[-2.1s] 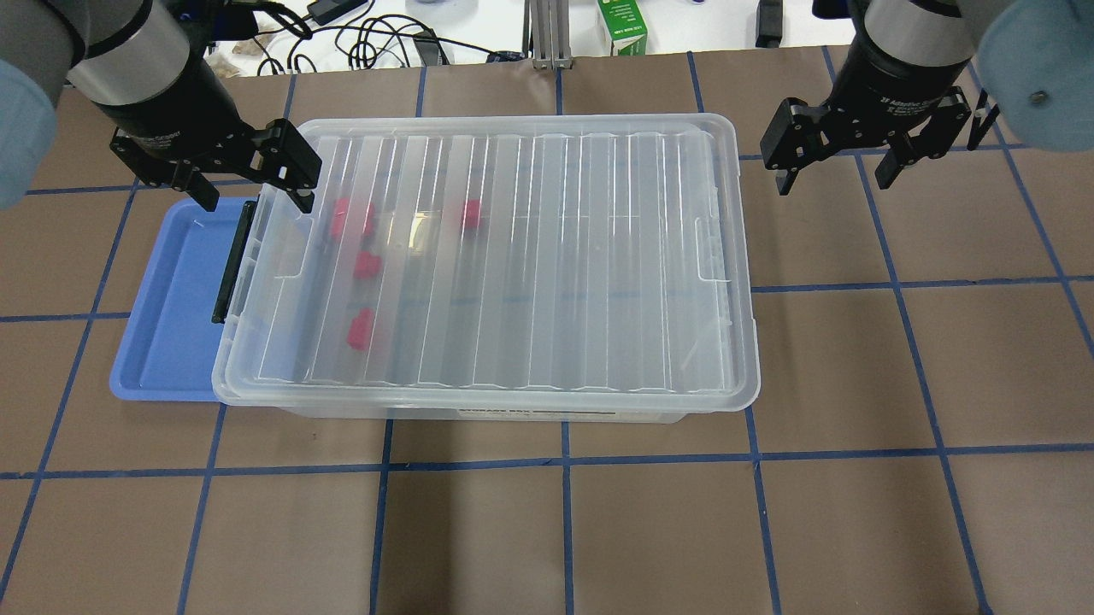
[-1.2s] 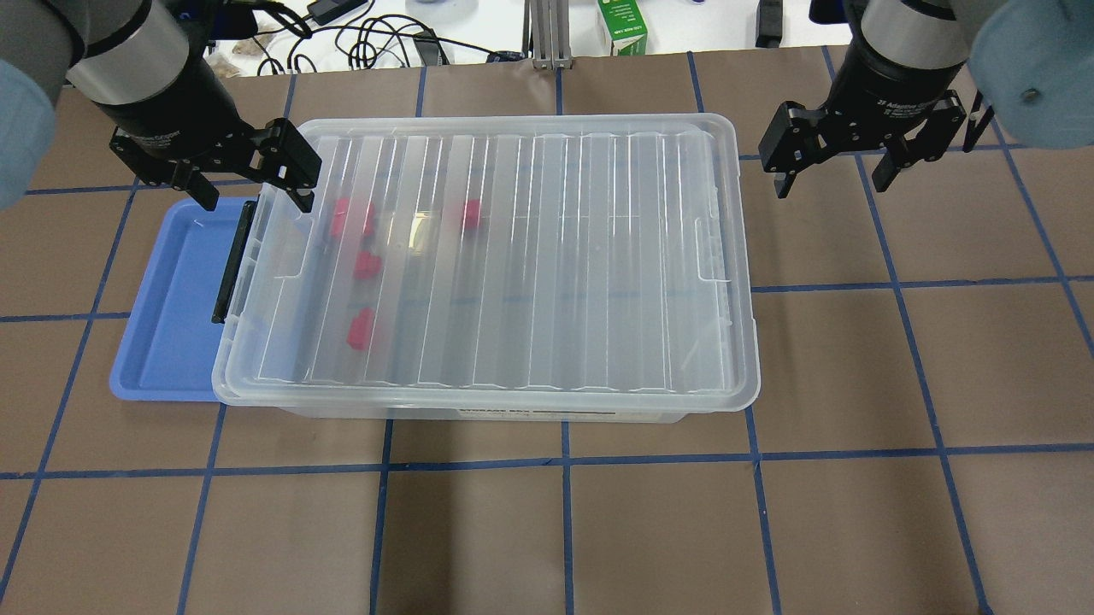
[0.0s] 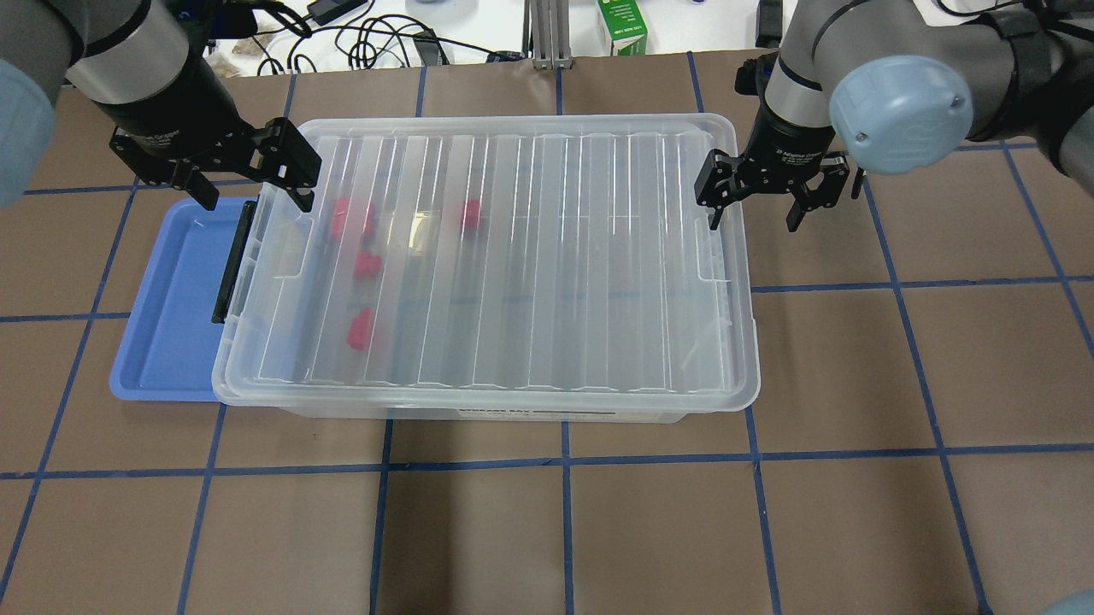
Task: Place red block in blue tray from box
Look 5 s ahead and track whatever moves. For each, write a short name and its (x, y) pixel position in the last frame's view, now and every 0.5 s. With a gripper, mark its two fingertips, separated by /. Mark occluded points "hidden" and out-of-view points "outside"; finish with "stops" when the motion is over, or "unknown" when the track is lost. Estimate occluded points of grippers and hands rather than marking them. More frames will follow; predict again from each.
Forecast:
clear plastic lid: (497, 261) (497, 261) (498, 261) (506, 261) (528, 261) (558, 257) (586, 255) (615, 255) (638, 255) (647, 255) (651, 255)
robot's right gripper: (718, 221)/(789, 223) (719, 222)/(789, 225) (725, 219)/(796, 222) (733, 225)/(804, 228) (754, 226)/(826, 227) (777, 219)/(849, 221) (810, 213)/(883, 213) (835, 213)/(908, 211) (863, 214)/(936, 210) (869, 213)/(942, 208) (873, 214)/(946, 209)

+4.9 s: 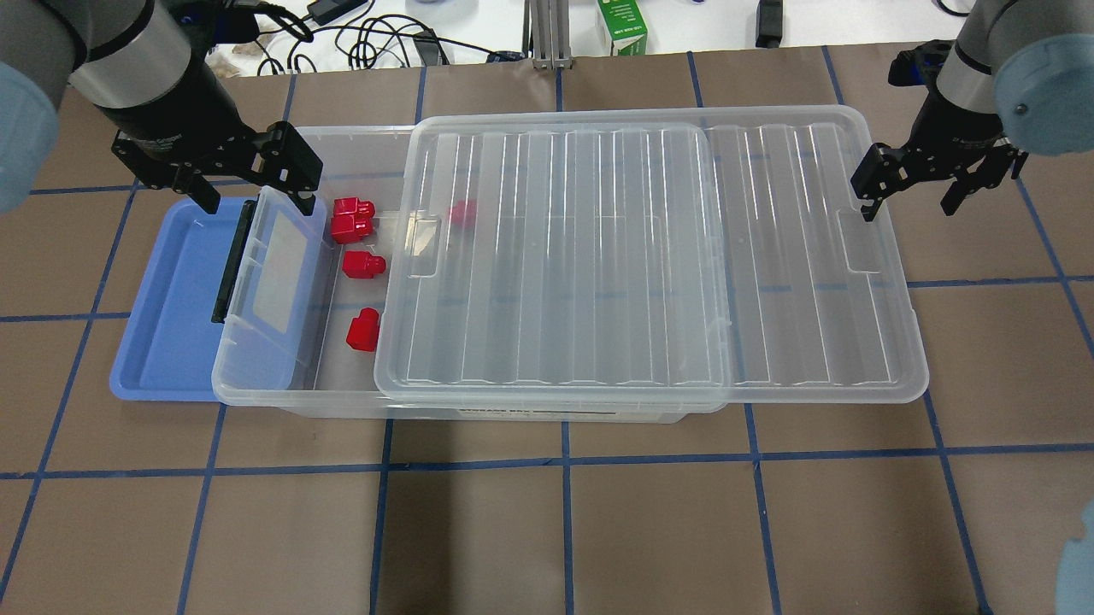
robot's left gripper: (229, 199)/(314, 202) (230, 202)/(315, 204) (238, 215)/(321, 217) (264, 248)/(339, 254) (292, 279)/(358, 283) (313, 307)/(376, 306) (330, 312)/(391, 311) (335, 313)/(395, 314) (332, 319)/(390, 320) (336, 332)/(392, 333) (349, 337)/(385, 337)
robot's right gripper: (871, 213)/(944, 209) (876, 215)/(949, 209) (885, 201)/(963, 195) (905, 193)/(995, 186) (848, 207)/(939, 205) (836, 222)/(927, 220) stops

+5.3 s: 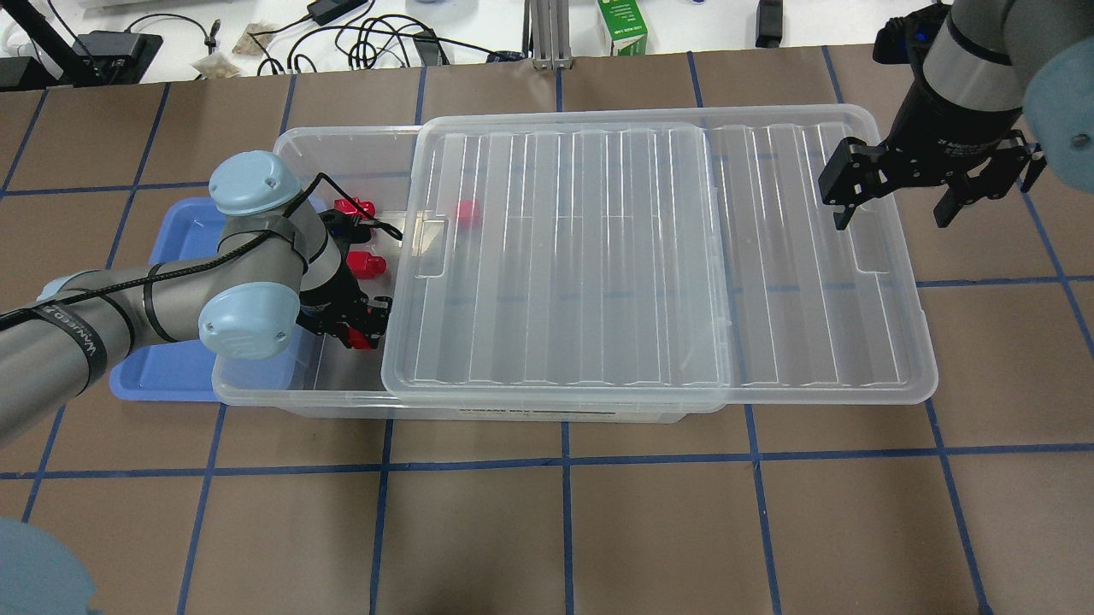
clear plastic lid: (656, 256) (656, 256) (656, 256) (656, 256) (656, 256) (654, 256) (647, 256) (622, 257) (586, 258) (551, 259) (528, 260)
red block: (361, 328) (331, 277) (265, 238) (190, 237) (176, 254) (204, 275) (212, 287) stops
robot's left gripper: (357, 335)/(378, 335) (332, 288)/(355, 288) (272, 240)/(299, 240) (161, 239)/(185, 241) (171, 255)/(191, 257) (202, 280)/(221, 282) (197, 282)/(227, 285) (160, 261)/(213, 266) (140, 217)/(203, 223) (204, 191)/(281, 205) (251, 207)/(335, 213)
robot's right gripper: (842, 221)/(933, 219) (841, 220)/(932, 219) (857, 214)/(949, 215) (944, 204)/(1034, 205) (936, 217)/(1017, 216) (917, 234)/(994, 234) (907, 234)/(983, 234) (875, 234)/(949, 230) (835, 232)/(906, 228) (802, 236)/(871, 228) (776, 241)/(844, 229)

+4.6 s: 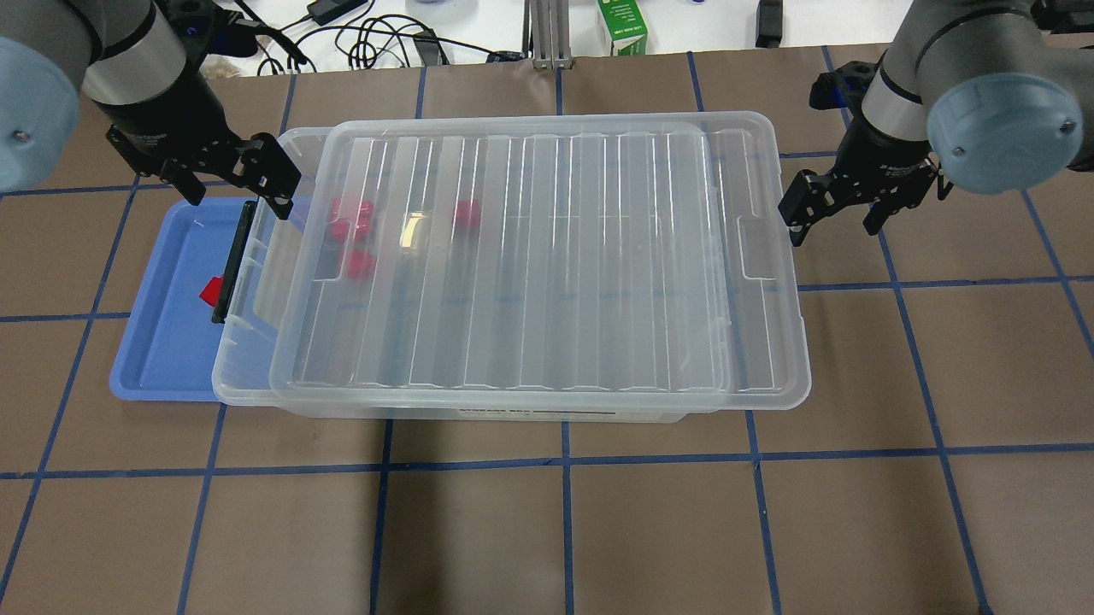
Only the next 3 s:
clear plastic lid: (545, 260) (525, 260) (505, 261) stops
robot's left gripper: (212, 193)/(291, 206) (253, 206)/(337, 212) (245, 199)/(331, 204) (240, 188)/(327, 194) stops
robot's right gripper: (797, 237)/(867, 228) (772, 242)/(840, 230) (759, 245)/(827, 232) (765, 227)/(834, 213) (786, 195)/(866, 182) (790, 205)/(876, 195) (788, 213)/(875, 201)

